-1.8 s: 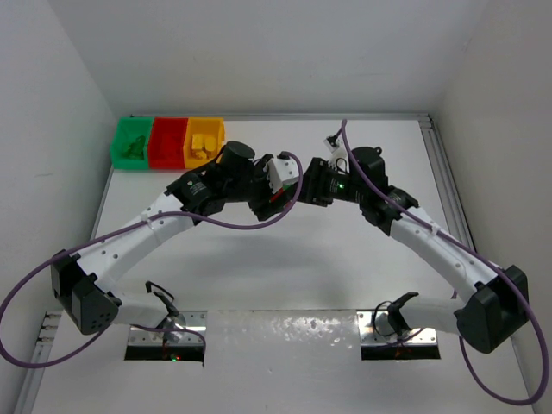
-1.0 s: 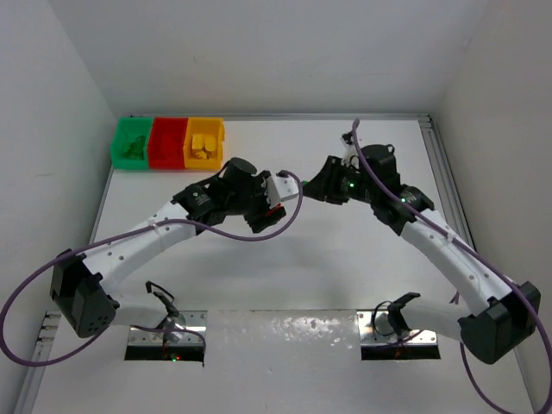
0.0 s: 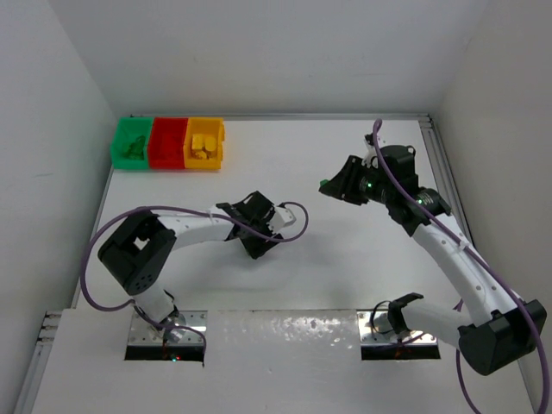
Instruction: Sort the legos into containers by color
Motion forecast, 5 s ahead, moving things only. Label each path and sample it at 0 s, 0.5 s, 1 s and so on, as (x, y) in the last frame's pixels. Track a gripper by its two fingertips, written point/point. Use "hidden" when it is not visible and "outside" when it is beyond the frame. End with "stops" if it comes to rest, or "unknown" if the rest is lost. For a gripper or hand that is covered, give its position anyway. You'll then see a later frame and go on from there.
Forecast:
robot's left gripper: (253, 237)/(263, 254) (260, 223)/(272, 244) (285, 187)/(298, 217) (300, 181)/(307, 211) (298, 185)/(302, 212) (301, 186)/(305, 206) (302, 192)/(304, 203) (303, 186)/(308, 206) (304, 191)/(307, 204) (292, 207)/(295, 217) (265, 194)/(271, 202)
robot's right gripper: (323, 188)/(330, 190) (323, 192)/(331, 194) (322, 192)/(329, 195) (301, 192)/(308, 194) (296, 189)/(303, 191) (297, 190)/(303, 193) (298, 189)/(304, 191) (297, 190)/(304, 193) (298, 190)/(304, 193) (307, 192)/(324, 197) (334, 190)/(354, 197)

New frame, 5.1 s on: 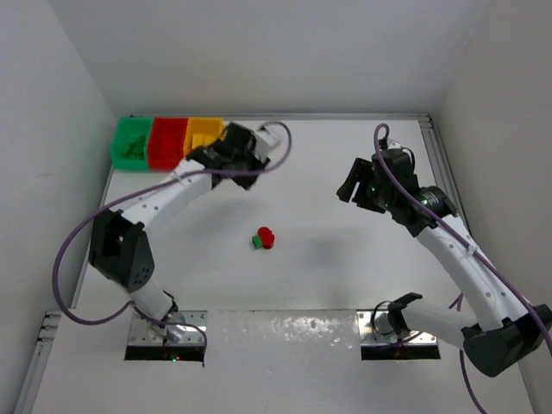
red rounded lego piece: (266, 237) (266, 237) (266, 237) (266, 237) (266, 237) (266, 237) (266, 237) (270, 233) (275, 228) (282, 219) (291, 204)
robot's left gripper: (245, 174)/(253, 181) (113, 132)/(124, 130) (117, 134)/(127, 132) (122, 136)/(136, 134) (126, 133)/(142, 132) (235, 183)/(247, 205) (251, 232)/(260, 258) (254, 234)/(263, 252) (258, 240)/(262, 249) (276, 211)/(280, 221) (281, 201)/(285, 211)
robot's right gripper: (340, 191)/(360, 198) (339, 196)/(359, 201) (340, 198)/(359, 203) (340, 196)/(359, 202) (338, 198)/(357, 203) (328, 209)/(347, 212) (324, 211)/(343, 215) (326, 210)/(345, 213) (326, 209)/(345, 213) (319, 207)/(337, 211) (291, 193)/(305, 197)

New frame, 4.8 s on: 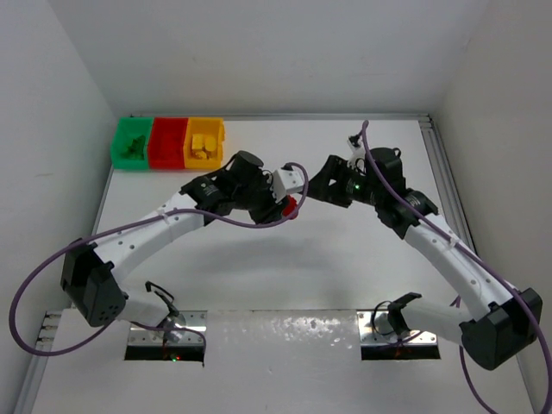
red rounded lego piece: (290, 206) (292, 202) (294, 199) (309, 196) (323, 197) (329, 200) (328, 196) (317, 196) (307, 196) (296, 196) (285, 190)
robot's left gripper: (278, 207)/(282, 217) (282, 200)/(286, 210) (280, 201)/(284, 211) (272, 211)/(276, 221) (211, 142)/(220, 145) (150, 130)/(160, 129) (120, 140)/(130, 137) (121, 141)/(142, 136) (159, 114)/(179, 122) (257, 165)/(257, 184) (278, 174)/(278, 194)
robot's right gripper: (299, 189)/(315, 194) (287, 197)/(300, 201) (289, 197)/(295, 199) (314, 189)/(321, 191) (324, 196)/(332, 197) (329, 199)/(337, 201) (328, 196)/(336, 198) (330, 193)/(338, 195) (326, 201)/(334, 199) (298, 196)/(305, 192) (286, 191)/(292, 186)

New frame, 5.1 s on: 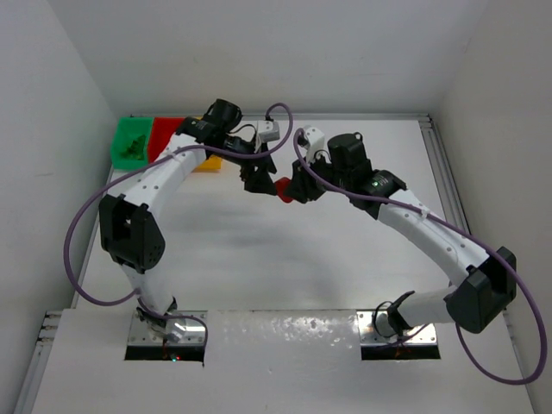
red rounded lego piece: (284, 190) (282, 190) (280, 191) (281, 191) (284, 192) (285, 192) hidden hidden hidden hidden (173, 139)
robot's left gripper: (278, 173)/(278, 193) (280, 176)/(279, 195) (281, 189)/(279, 197) (281, 188)/(280, 196) (285, 189)/(283, 198) (282, 190)/(280, 199) (265, 176)/(268, 185) (149, 117)/(160, 118) (158, 127)/(168, 128) (154, 135)/(173, 138) (140, 125)/(164, 128)
robot's right gripper: (285, 190)/(292, 185) (283, 190)/(289, 185) (280, 192)/(286, 187) (281, 192)/(287, 186) (287, 193)/(293, 187) (286, 197)/(299, 186) (293, 201)/(309, 188) (306, 201)/(324, 190) (310, 202)/(329, 192) (311, 204)/(330, 194) (318, 205)/(345, 195)

